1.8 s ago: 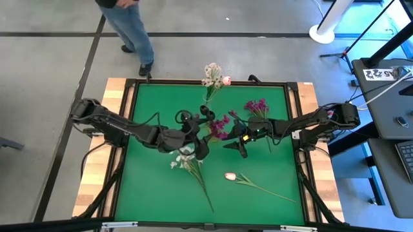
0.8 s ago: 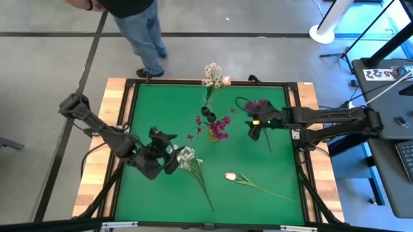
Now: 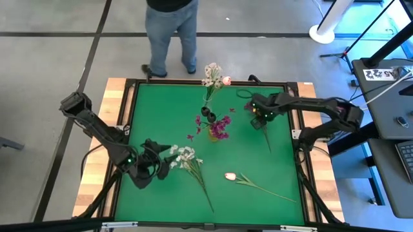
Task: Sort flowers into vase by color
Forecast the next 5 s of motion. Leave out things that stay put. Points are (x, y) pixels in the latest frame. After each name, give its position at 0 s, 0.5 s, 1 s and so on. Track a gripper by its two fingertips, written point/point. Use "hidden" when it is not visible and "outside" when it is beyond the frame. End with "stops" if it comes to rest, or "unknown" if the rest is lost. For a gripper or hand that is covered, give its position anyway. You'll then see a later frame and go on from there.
purple flower bunch: (258, 117) (258, 118) (256, 119) (252, 111) (263, 102) (266, 99) (254, 108) (245, 114) (241, 116) (237, 118) (229, 121)
robot's left gripper: (171, 147)/(177, 156) (173, 148)/(178, 157) (173, 149)/(178, 158) (173, 149)/(179, 158) (176, 146)/(181, 155) (178, 142)/(184, 151) (181, 141)/(187, 150) stops
robot's right gripper: (261, 121)/(267, 118) (261, 128)/(266, 124) (261, 129)/(261, 129) (255, 122)/(255, 121) (259, 103)/(259, 103) (255, 108)/(255, 108) (238, 117)/(238, 117) (229, 116)/(229, 116) (226, 116)/(226, 116) (223, 120)/(223, 120) (219, 125)/(219, 124)

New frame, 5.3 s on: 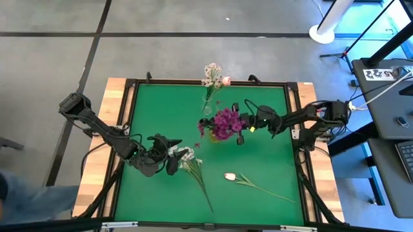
purple flower bunch: (226, 122) (225, 122) (225, 125) (226, 128) (232, 128) (237, 127) stops
magenta flower sprig: (216, 130) (213, 130) (213, 128) (214, 128) (219, 128) (224, 128) stops
black flowers: (208, 124) (206, 120) (209, 115) (212, 116) (217, 117) (222, 118) stops
yellow vase: (216, 135) (216, 135) (218, 137) (219, 137) (224, 136) (229, 136) stops
robot's left gripper: (182, 141)/(188, 150) (182, 141)/(188, 150) (182, 142)/(188, 151) (183, 146)/(188, 156) (184, 149)/(188, 158) (184, 151)/(188, 160) (184, 157)/(187, 167) stops
robot's right gripper: (218, 126)/(218, 126) (218, 128)/(218, 128) (220, 135)/(218, 129) (226, 143)/(222, 133) (236, 140)/(234, 130) (247, 144)/(246, 135) (252, 157)/(251, 148) (256, 174)/(253, 163) (254, 181)/(252, 170) (257, 190)/(255, 178) (256, 188)/(257, 177)

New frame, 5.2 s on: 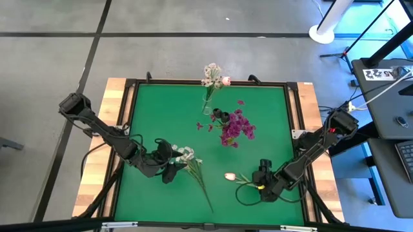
pink tulip: (253, 184) (253, 181) (253, 182) (250, 188) (263, 179) (271, 152) (273, 122) (272, 92) (257, 64) (247, 58) (242, 54)
robot's left gripper: (183, 155)/(186, 165) (183, 155)/(187, 165) (183, 154)/(187, 164) (182, 152)/(186, 161) (182, 151)/(186, 160) (182, 151)/(186, 160) (182, 152)/(186, 161) (187, 144)/(192, 152) (194, 125)/(199, 134) (178, 104)/(185, 113) (172, 87)/(180, 94)
robot's right gripper: (256, 188)/(256, 176) (258, 182)/(259, 178) (258, 182)/(258, 182) (251, 189)/(251, 189) (258, 178)/(258, 178) (262, 148)/(262, 148) (246, 122)/(246, 122) (257, 94)/(257, 94) (249, 71)/(249, 71) (247, 63)/(247, 63) (236, 58)/(236, 58)

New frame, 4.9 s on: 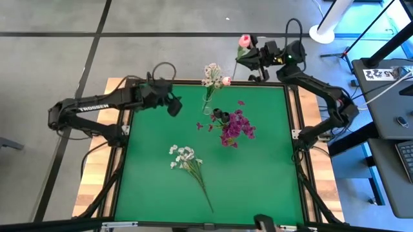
pink tulip: (242, 54) (243, 53) (244, 52) (244, 53) (243, 58) (241, 63) (239, 64) stops
robot's left gripper: (173, 91)/(181, 98) (181, 81)/(187, 89) (187, 89)/(191, 98) (192, 92)/(194, 99) (194, 94)/(195, 104) (190, 94)/(192, 103) (189, 98)/(192, 106) (189, 98)/(192, 107) stops
robot's right gripper: (238, 60)/(238, 60) (234, 56)/(234, 56) (231, 59)/(231, 59) (239, 57)/(239, 57) (241, 62)/(241, 62) (238, 69)/(238, 69) (234, 73)/(234, 73) stops

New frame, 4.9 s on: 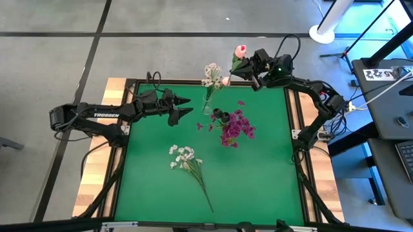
pink tulip: (237, 62) (238, 60) (238, 63) (238, 63) (238, 63) (237, 65) (233, 73) (229, 72) (225, 69) (223, 68) (222, 67)
robot's left gripper: (190, 101)/(193, 109) (191, 102)/(193, 110) (191, 99)/(193, 107) (196, 81)/(197, 91) (201, 62)/(205, 73) (204, 68)/(206, 78) (209, 68)/(212, 79) (216, 72)/(218, 83) (217, 73)/(218, 85) (217, 73)/(219, 83) (218, 76)/(218, 80)
robot's right gripper: (232, 71)/(232, 71) (233, 68)/(233, 68) (233, 71)/(233, 71) (233, 71)/(233, 71) (233, 71)/(233, 71) (233, 71)/(233, 71) (229, 80)/(229, 80) (226, 77)/(226, 77) (222, 73)/(222, 73) (219, 75)/(219, 75) (219, 76)/(219, 75)

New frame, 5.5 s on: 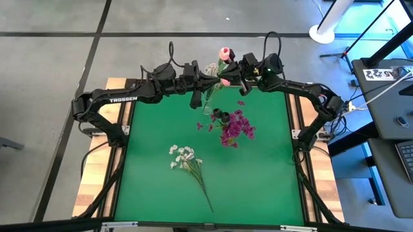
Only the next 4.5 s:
pink tulip: (221, 67) (218, 63) (206, 61) (191, 64) (194, 71) (197, 77) (203, 80) (206, 81) (206, 83) (205, 86)
robot's left gripper: (219, 80)/(219, 81) (218, 80)/(218, 80) (208, 77)/(208, 77) (191, 80)/(191, 80) (197, 87)/(197, 87) (201, 86)/(201, 86) (204, 90)/(204, 90) (204, 93)/(204, 93) (204, 96)/(204, 98) (200, 97)/(201, 101)
robot's right gripper: (218, 76)/(218, 76) (221, 80)/(217, 73) (237, 72)/(230, 62) (239, 74)/(232, 65) (239, 74)/(232, 65) (235, 74)/(229, 66) stops

